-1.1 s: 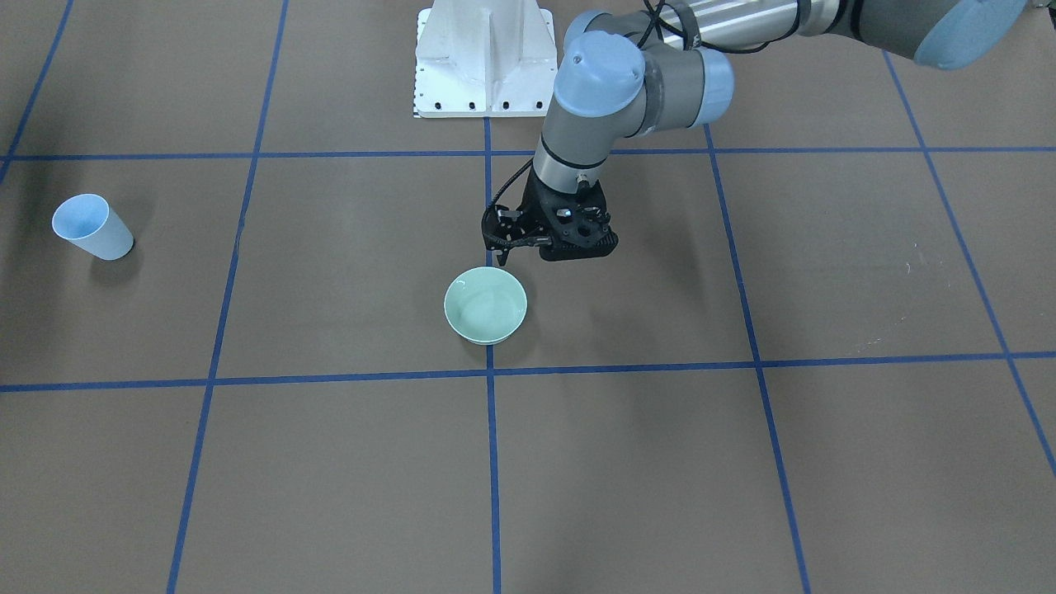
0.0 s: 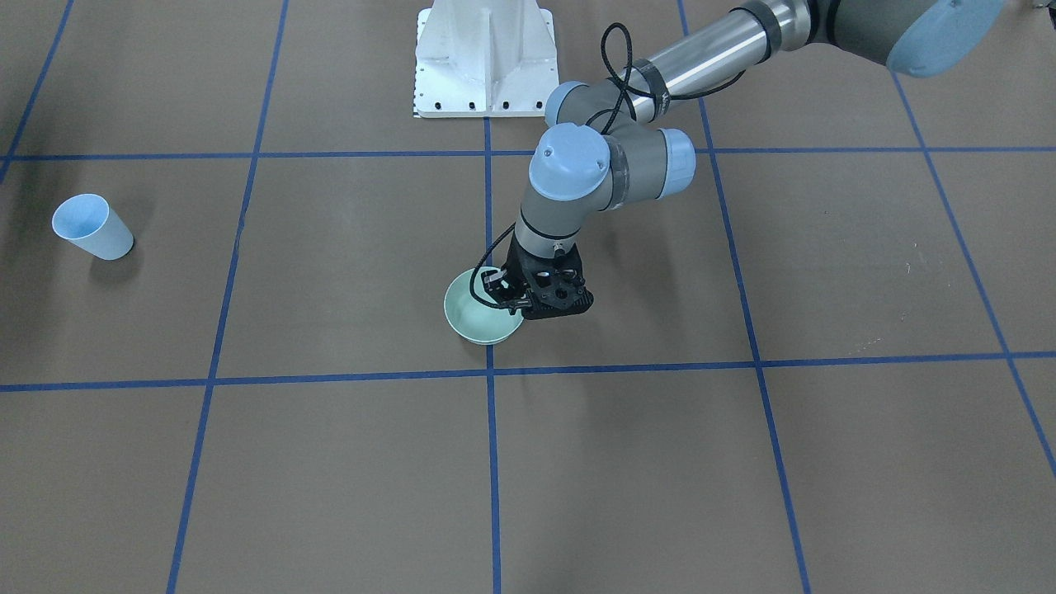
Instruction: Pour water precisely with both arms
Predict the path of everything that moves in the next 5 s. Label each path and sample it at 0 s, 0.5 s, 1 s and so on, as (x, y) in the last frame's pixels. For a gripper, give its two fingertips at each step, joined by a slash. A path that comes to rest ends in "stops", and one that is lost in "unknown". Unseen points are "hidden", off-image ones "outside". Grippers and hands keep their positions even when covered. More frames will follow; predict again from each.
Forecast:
pale green bowl: (485, 305) (529, 281) (588, 256) (730, 239) (769, 248) (795, 256) (802, 259) (810, 263) stops
robot's left gripper: (531, 308)/(510, 311) (528, 301)/(526, 302) (629, 256)/(628, 256) (780, 238)/(779, 238) (819, 248)/(817, 248) (834, 265)/(833, 265) (856, 267)/(837, 265) (962, 267)/(905, 261) outside/(1032, 252) outside outside

